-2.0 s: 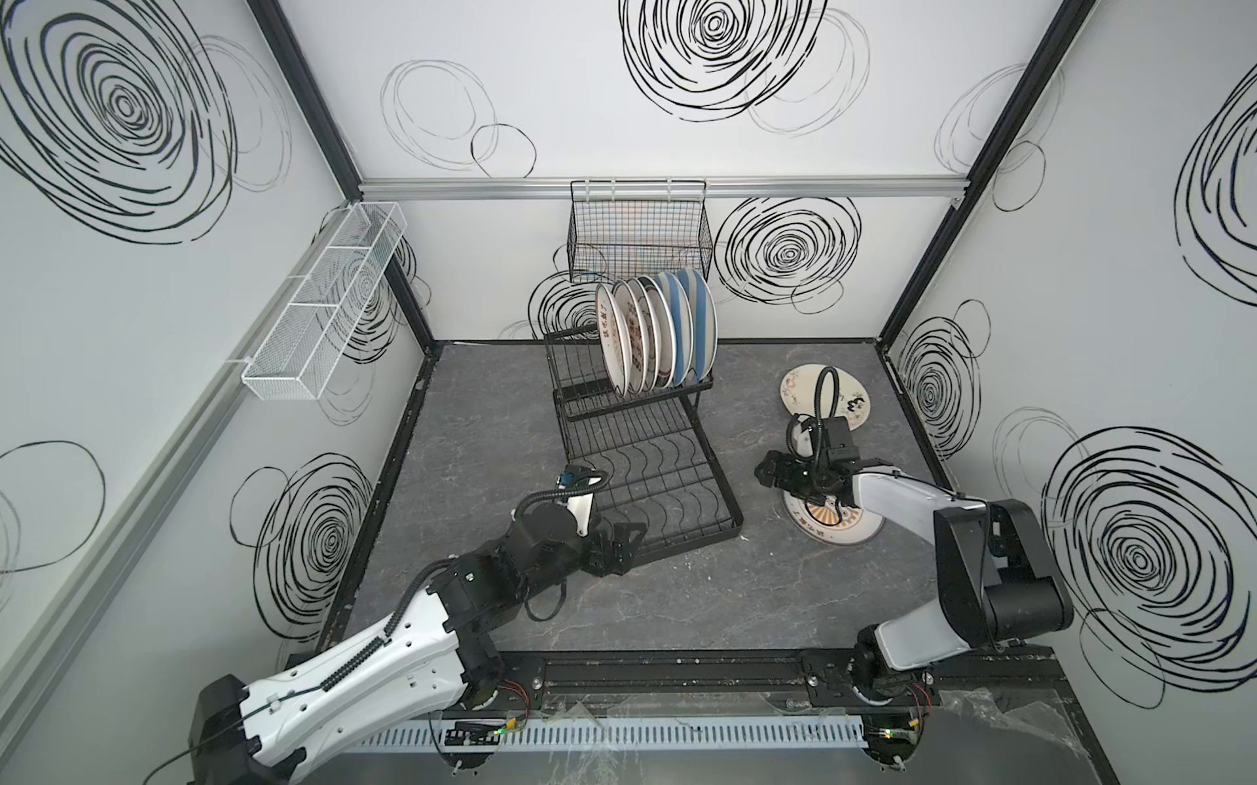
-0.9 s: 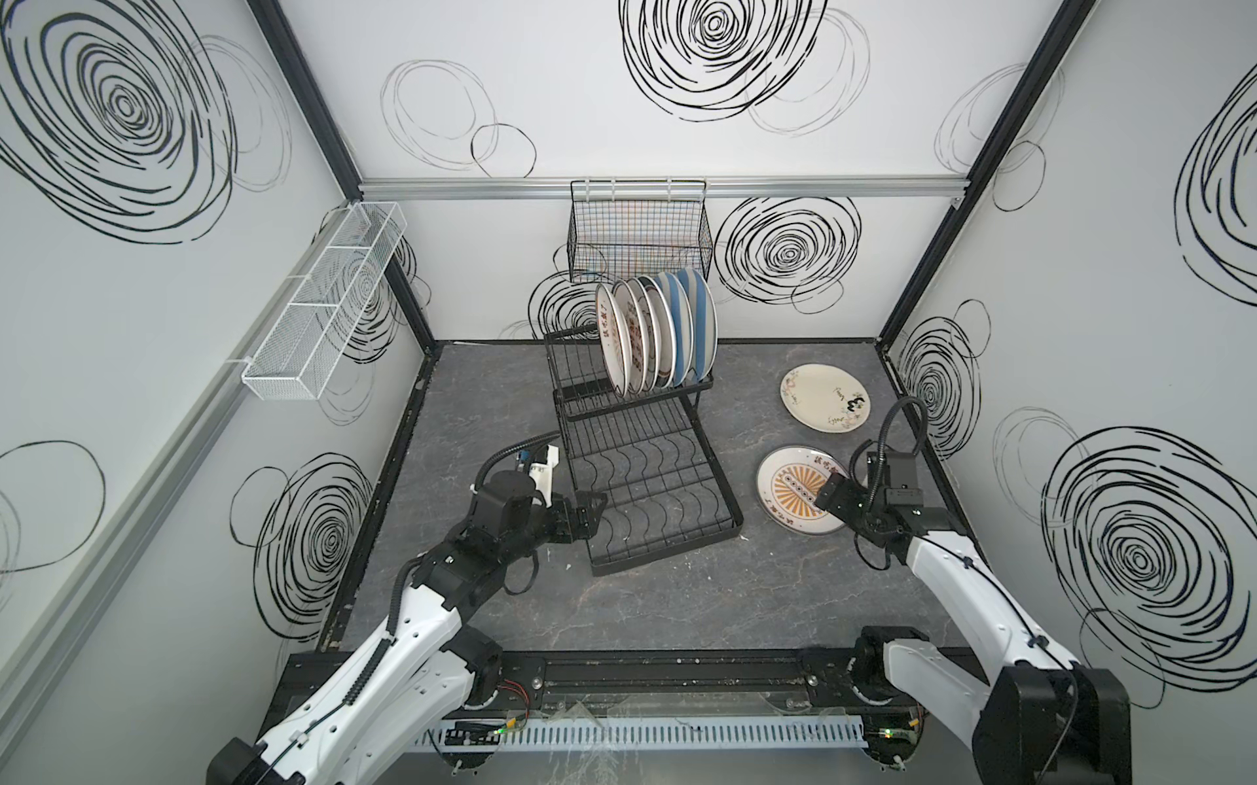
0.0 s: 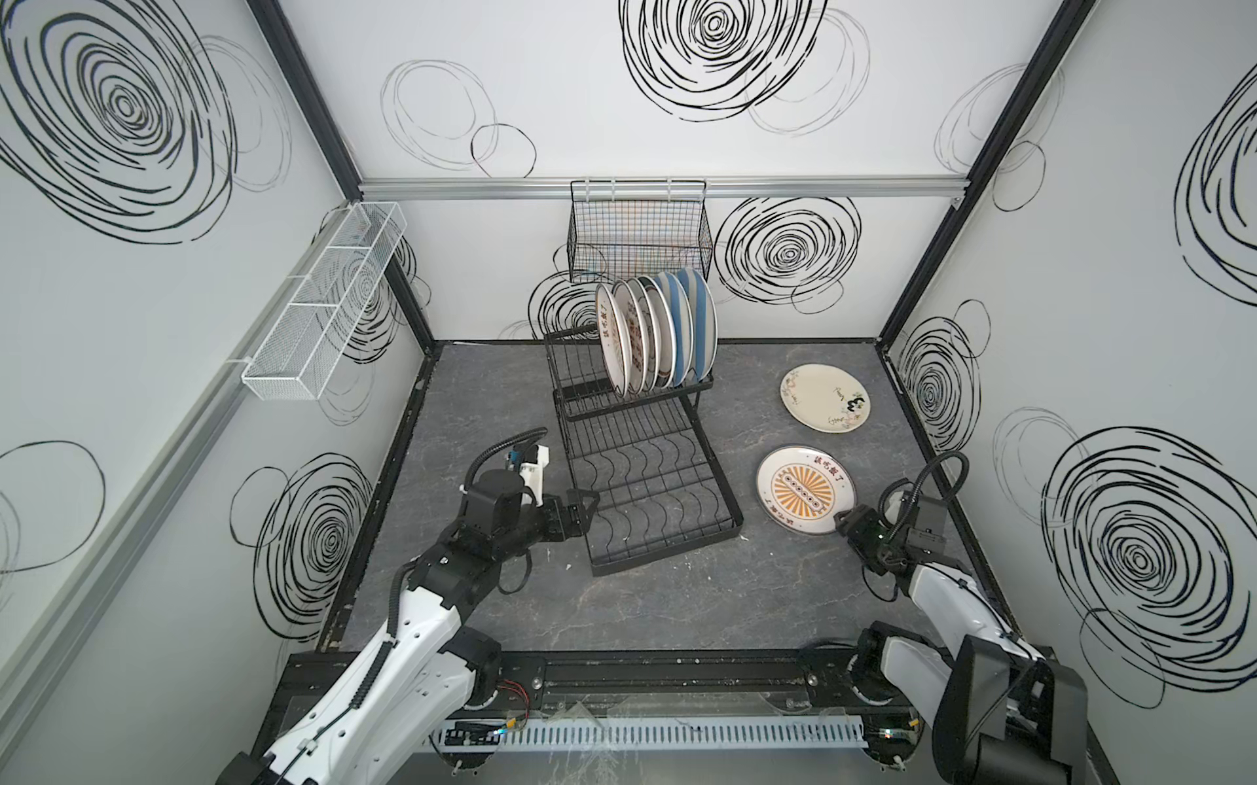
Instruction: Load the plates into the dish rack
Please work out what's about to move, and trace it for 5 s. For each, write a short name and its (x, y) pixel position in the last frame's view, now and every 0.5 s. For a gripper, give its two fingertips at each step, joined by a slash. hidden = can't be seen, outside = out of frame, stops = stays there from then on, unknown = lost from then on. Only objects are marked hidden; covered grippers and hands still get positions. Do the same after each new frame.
white plate with orange sunburst: (805, 489) (805, 489) (803, 489) (825, 472) (781, 354) (667, 277) (580, 300) (587, 317) (593, 328) stops
robot's left gripper: (559, 498)/(598, 496) (555, 497)/(594, 493) (552, 497)/(591, 493) (551, 497)/(590, 493) (551, 496)/(590, 492) (526, 485)/(562, 475) stops
robot's right gripper: (835, 513)/(850, 533) (836, 504)/(845, 516) (840, 509)/(842, 511) (865, 485)/(866, 487) (840, 358)/(842, 358) (707, 275)/(710, 275) (618, 317)/(621, 317) (609, 322)/(611, 322) stops

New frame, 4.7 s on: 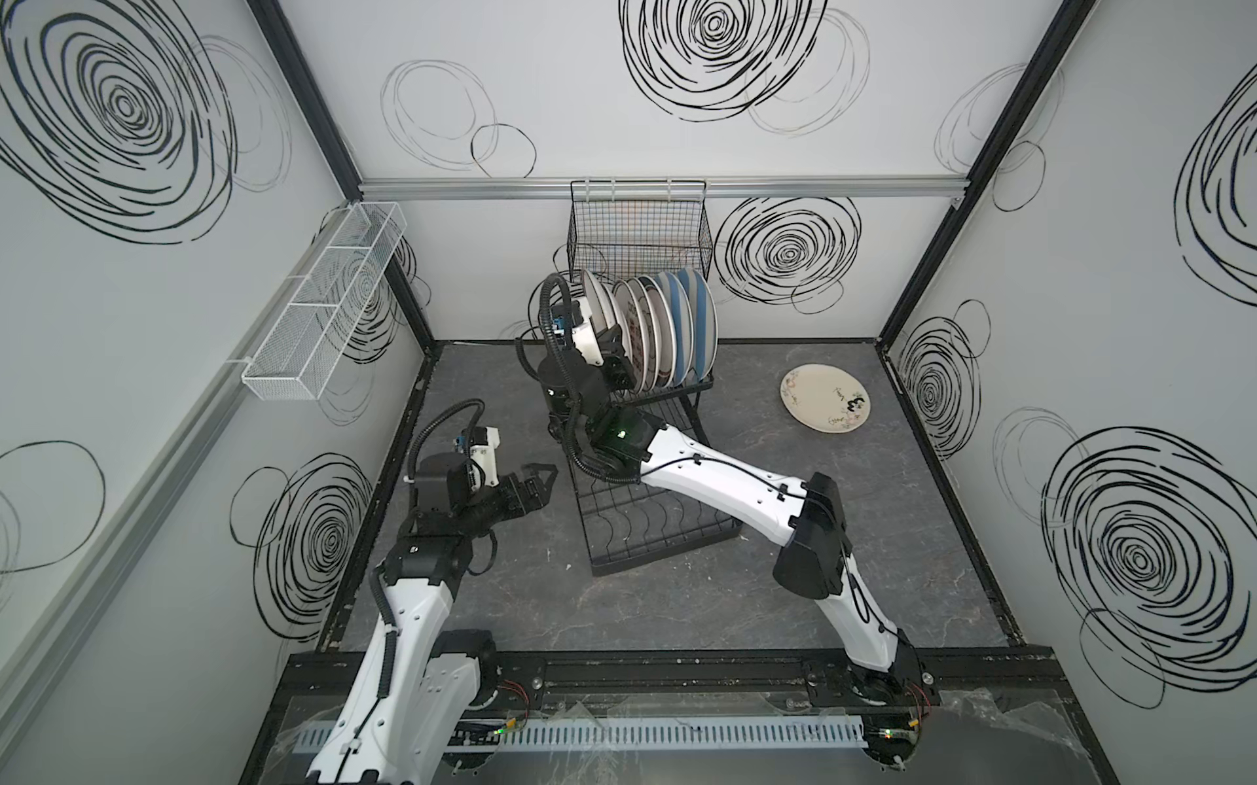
robot's left gripper: (519, 479)/(556, 469) (519, 478)/(556, 469) (519, 478)/(556, 469) (522, 479)/(559, 470) (523, 478)/(559, 470) (519, 477)/(557, 469) (526, 486)/(565, 479) (570, 504)/(609, 507) (568, 507)/(606, 505) stops
robot's right gripper: (614, 326)/(616, 326) (615, 325)/(618, 325) (618, 328)/(621, 328) (618, 333)/(621, 333) (609, 341)/(622, 340) (608, 321)/(643, 320) (737, 343)/(788, 346) (803, 423)/(847, 439) (773, 389)/(808, 404) (761, 394)/(796, 408) (753, 412)/(788, 425)

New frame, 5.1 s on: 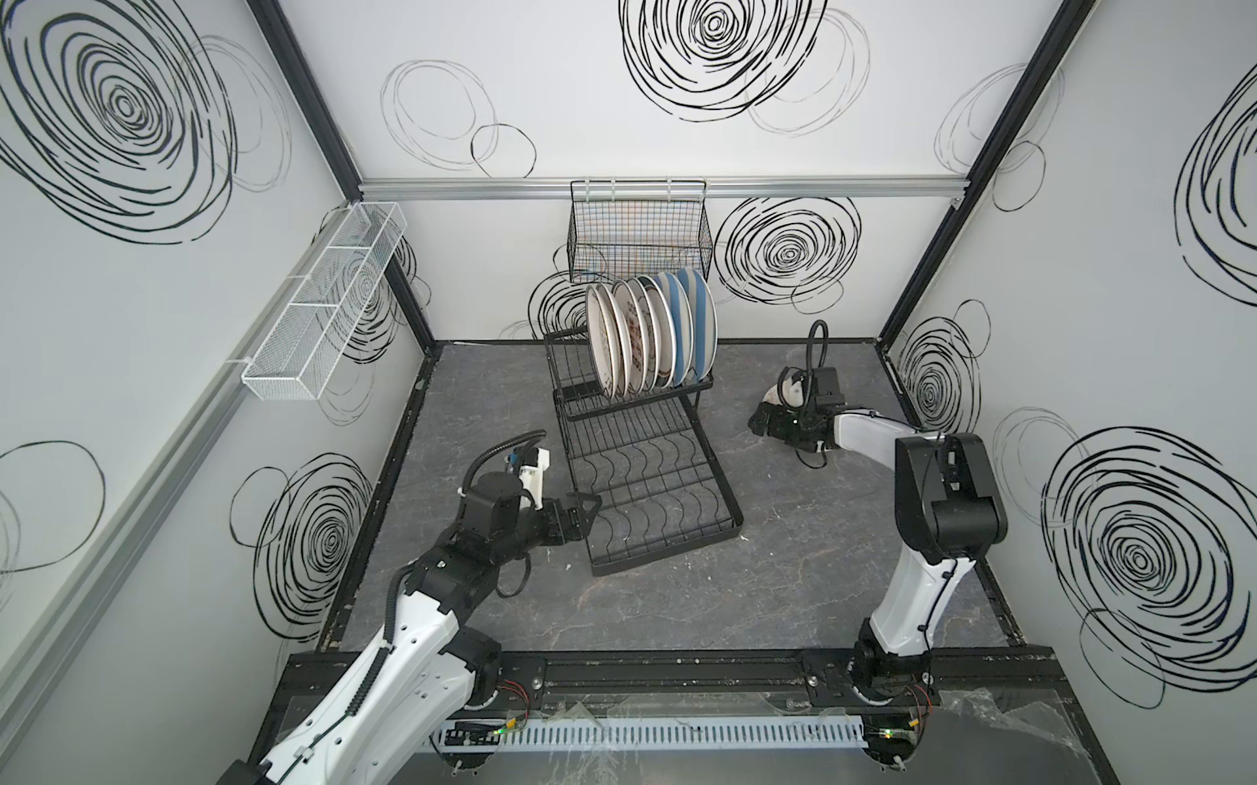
white plate with orange sunburst: (601, 340) (601, 340) (601, 340) (601, 340) (601, 340) (601, 340) (602, 340) (612, 343) (626, 350) stops
cream floral plate: (805, 416) (778, 451) (778, 451) (778, 451) (778, 451) (779, 453) (795, 448) (809, 404) (776, 347) (717, 317) (658, 287)
black wire dish rack: (640, 447) (640, 447) (640, 447) (640, 447) (640, 447) (640, 447) (641, 447) (652, 447) (668, 447) stops
robot's left gripper: (562, 503)/(600, 500) (560, 499)/(599, 496) (558, 514)/(596, 507) (566, 533)/(603, 526) (574, 545)/(611, 539) (587, 547)/(624, 547) (582, 543)/(622, 543) (609, 555)/(649, 565) (663, 554)/(703, 577) (593, 522)/(634, 530) (571, 522)/(612, 523)
robot's right gripper: (748, 422)/(782, 434) (747, 459)/(780, 471) (812, 487)/(839, 510) (800, 475)/(820, 496) (802, 468)/(814, 481) (808, 473)/(810, 475) (828, 470)/(829, 472) (851, 406)/(853, 407) (844, 343)/(846, 343) (816, 276)/(819, 276) (698, 287)/(701, 287)

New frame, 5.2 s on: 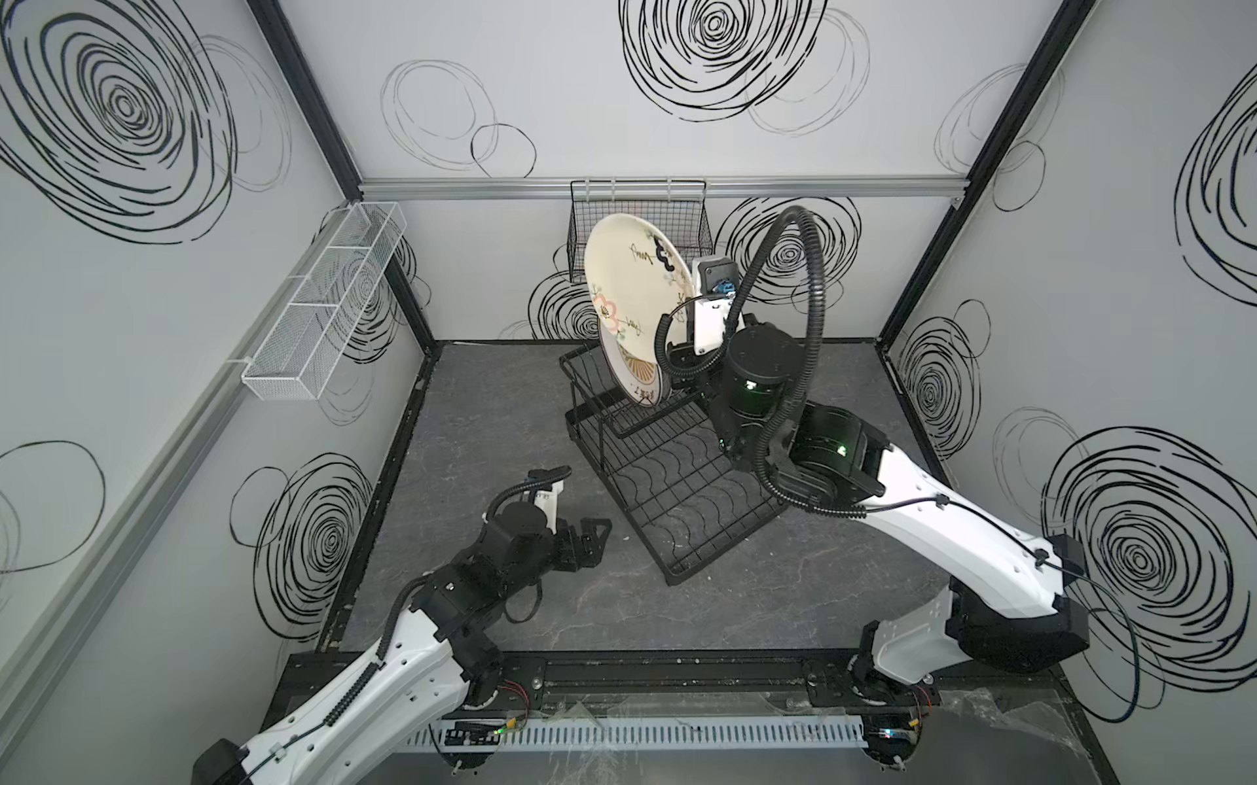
cream floral plate: (640, 288) (626, 323) (618, 342) (615, 345) (619, 336) (619, 345) (617, 352) (617, 349) (617, 359) stops
robot's left gripper: (569, 523)/(610, 523) (563, 519)/(605, 518) (563, 519)/(605, 518) (563, 519)/(605, 518) (563, 519)/(604, 518) (563, 519)/(604, 518) (563, 519)/(604, 518) (558, 517)/(600, 514) (539, 497)/(583, 491) (494, 465)/(543, 453) (445, 481)/(492, 462)
robot's right gripper: (686, 300)/(688, 299) (666, 339)/(668, 338) (655, 357)/(657, 356) (654, 355)/(656, 354) (655, 345)/(657, 345) (654, 353)/(656, 352) (653, 359)/(655, 358) (649, 351)/(652, 350) (634, 352)/(659, 346) (770, 345)/(833, 348) (855, 473)/(906, 493)

